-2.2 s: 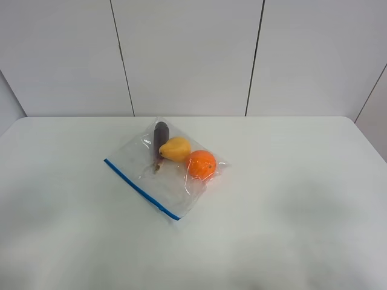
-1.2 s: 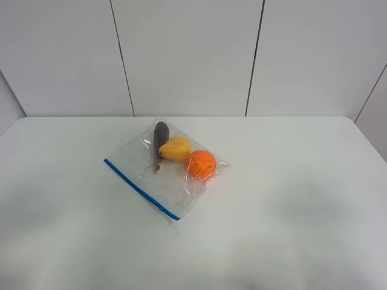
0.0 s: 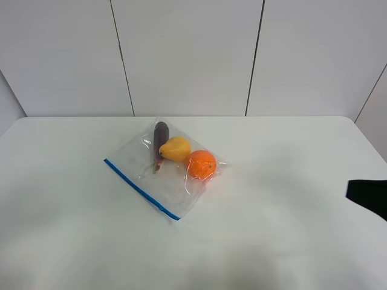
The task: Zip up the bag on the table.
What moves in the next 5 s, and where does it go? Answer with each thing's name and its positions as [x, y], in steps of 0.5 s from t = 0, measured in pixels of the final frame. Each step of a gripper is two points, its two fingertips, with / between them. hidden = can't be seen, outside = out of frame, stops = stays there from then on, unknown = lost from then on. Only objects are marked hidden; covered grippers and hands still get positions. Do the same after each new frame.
right gripper: [346, 189]/[371, 198] [278, 185]/[306, 198] [246, 187]/[271, 203] [220, 192]/[243, 208] [188, 195]/[213, 208] [177, 200]/[198, 213] [175, 206]/[190, 214] [174, 212]/[181, 215] [172, 217]/[175, 217] [178, 209]/[180, 210] [185, 197]/[188, 198]

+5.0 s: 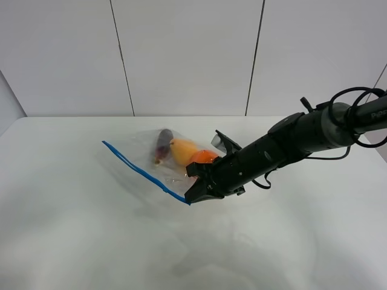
left gripper: outside outside outside outside [30, 168]/[30, 177] [49, 165]/[56, 191] [68, 161]/[81, 206] [90, 159]/[106, 212] [120, 159]/[129, 207] [149, 158]/[152, 201] [173, 159]/[169, 195]
right gripper: [185, 198]/[188, 199] [185, 188]/[188, 190] stops

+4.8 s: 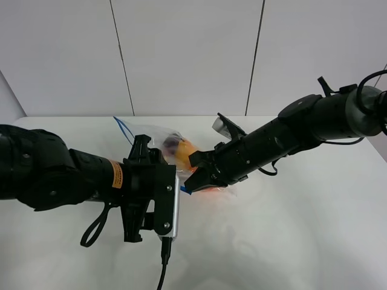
clear zip bag with blue zipper holding produce: [171, 159] [171, 159] [171, 159] [172, 158] [172, 159] [172, 159] [169, 159] [165, 160] [160, 161] [157, 161] [155, 162]
left gripper: [169, 158]/[168, 197] [182, 162]/[169, 192] [185, 173]/[172, 191] [185, 177]/[174, 188] [180, 182]/[176, 187] [174, 182]/[172, 185] [159, 171]/[157, 174] [137, 162]/[136, 165] [118, 156]/[117, 159] [104, 152]/[103, 155] [96, 151]/[96, 153]

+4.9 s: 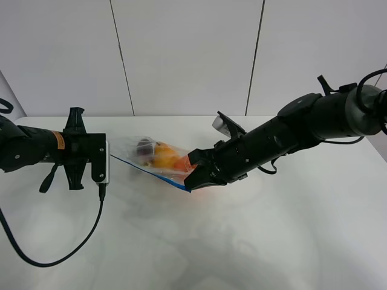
left gripper: [97, 151]/[97, 153] [93, 150]/[93, 153] [90, 150]/[90, 152] [89, 149]/[90, 152] [89, 150]/[90, 152] [87, 150]/[92, 155] [78, 149]/[83, 155] [63, 150]/[63, 154] [61, 148]/[58, 156] [59, 145]/[54, 158] [34, 125]/[33, 139]

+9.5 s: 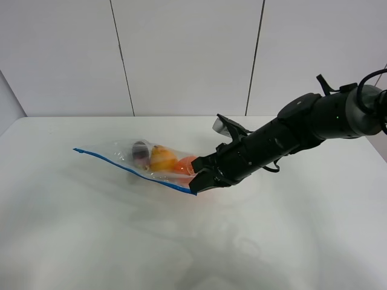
clear zip bag with blue zipper holding produce: [153, 164] [153, 165] [153, 165] [157, 174] [163, 190] [163, 193] stops
right gripper: [189, 188]/[192, 190] [187, 186]/[195, 187] [185, 185]/[198, 184] [200, 186]/[214, 186] [227, 188]/[239, 191] [263, 170]/[271, 179] [302, 158]/[307, 171] [327, 145]/[331, 160] [335, 113]/[335, 127] [338, 82]/[343, 94] [340, 65]/[362, 73]

